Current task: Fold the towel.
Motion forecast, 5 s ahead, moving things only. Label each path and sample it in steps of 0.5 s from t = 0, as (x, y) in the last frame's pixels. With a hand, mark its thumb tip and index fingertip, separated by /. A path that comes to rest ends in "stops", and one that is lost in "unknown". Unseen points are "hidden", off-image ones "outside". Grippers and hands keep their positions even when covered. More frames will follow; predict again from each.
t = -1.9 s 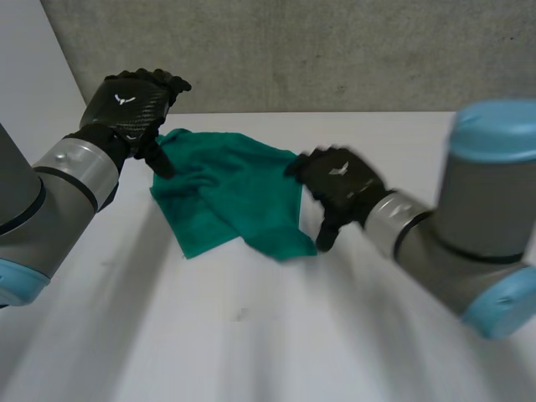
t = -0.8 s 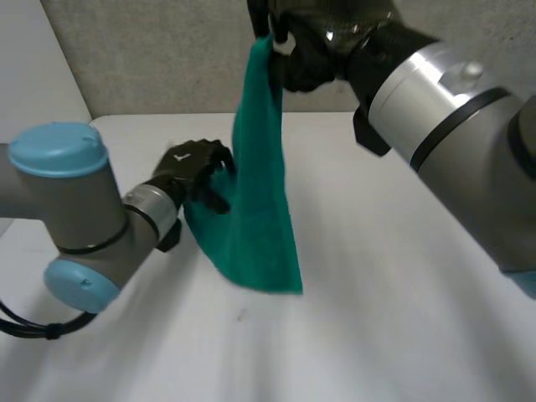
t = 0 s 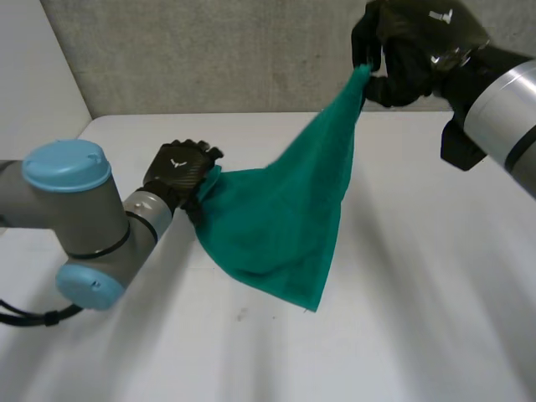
green towel: (285, 211) (300, 201) (290, 219) (265, 273) (256, 250) (256, 171) (260, 125) (284, 204) (289, 220) (289, 220) (292, 226)
left robot hand: (199, 223)/(220, 155) (206, 218)/(216, 194) (193, 256)/(206, 228) (178, 234)/(191, 156) (236, 234)/(250, 204) (181, 140)/(190, 112) (141, 91)/(146, 63) (163, 217)/(169, 190) (165, 231)/(171, 208) (164, 228)/(169, 207) (160, 242)/(166, 220)
right robot hand: (368, 86)/(361, 66) (372, 39)/(362, 12) (403, 95)/(397, 77) (350, 72)/(338, 50) (317, 14)/(304, 0) (355, 15)/(344, 0) (386, 50)/(374, 27) (388, 220)/(362, 161) (348, 302)/(330, 237) (344, 315)/(332, 258) (374, 295)/(360, 250)

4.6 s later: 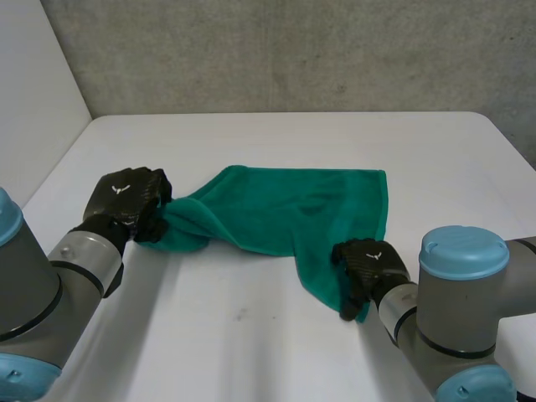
green towel: (289, 220) (293, 228) (297, 235) (272, 80) (270, 138) (274, 170) (279, 201) (283, 219) (286, 218) (289, 226) (290, 185)
left robot hand: (163, 228)/(168, 207) (160, 245)/(165, 224) (156, 263)/(162, 240) (112, 23)/(119, 7) (144, 169)/(147, 152) (136, 207)/(143, 183) (129, 244)/(139, 214) (120, 259)/(132, 229) (112, 242)/(121, 220) (101, 242)/(111, 224) (80, 171)/(95, 154)
right robot hand: (346, 316)/(335, 260) (381, 290)/(367, 247) (417, 264)/(399, 234) (462, 8)/(452, 0) (405, 157)/(396, 138) (419, 190)/(409, 172) (432, 223)/(422, 206) (444, 243)/(432, 226) (453, 243)/(438, 224) (461, 255)/(443, 234) (481, 174)/(464, 160)

